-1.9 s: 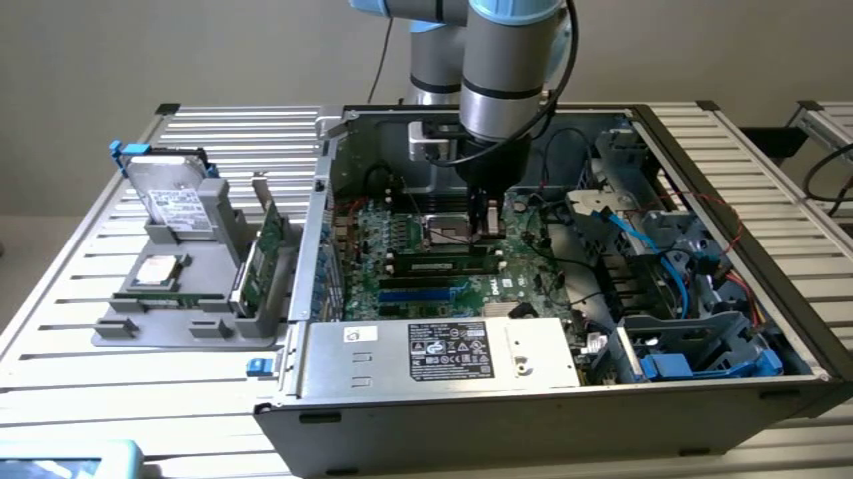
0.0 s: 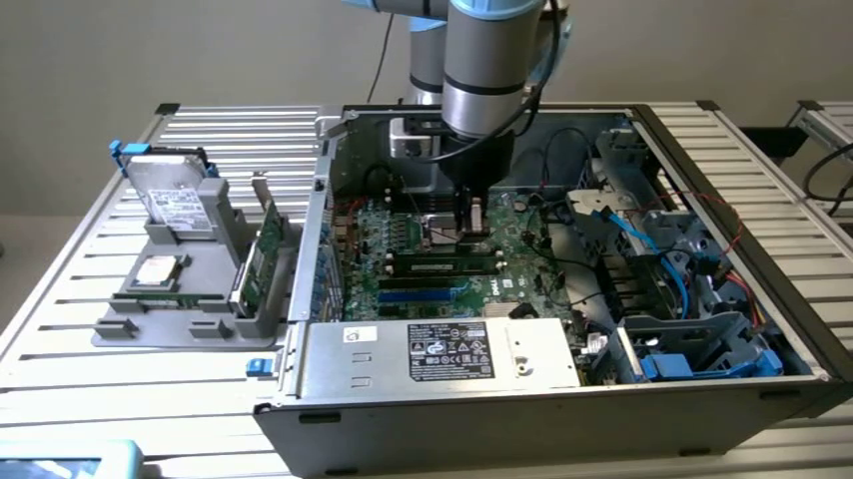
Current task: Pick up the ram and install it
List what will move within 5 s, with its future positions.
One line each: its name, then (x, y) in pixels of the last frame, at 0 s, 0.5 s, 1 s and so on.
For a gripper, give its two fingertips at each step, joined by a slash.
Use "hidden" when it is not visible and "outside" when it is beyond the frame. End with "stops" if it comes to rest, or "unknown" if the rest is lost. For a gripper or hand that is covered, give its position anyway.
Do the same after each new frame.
gripper: (462, 253)/(462, 253) (449, 254)/(449, 254) (442, 255)/(442, 255) (441, 257)/(441, 257) (441, 258)/(441, 258) (440, 258)/(440, 258) (445, 253)/(445, 254) (451, 251)/(452, 251) stops

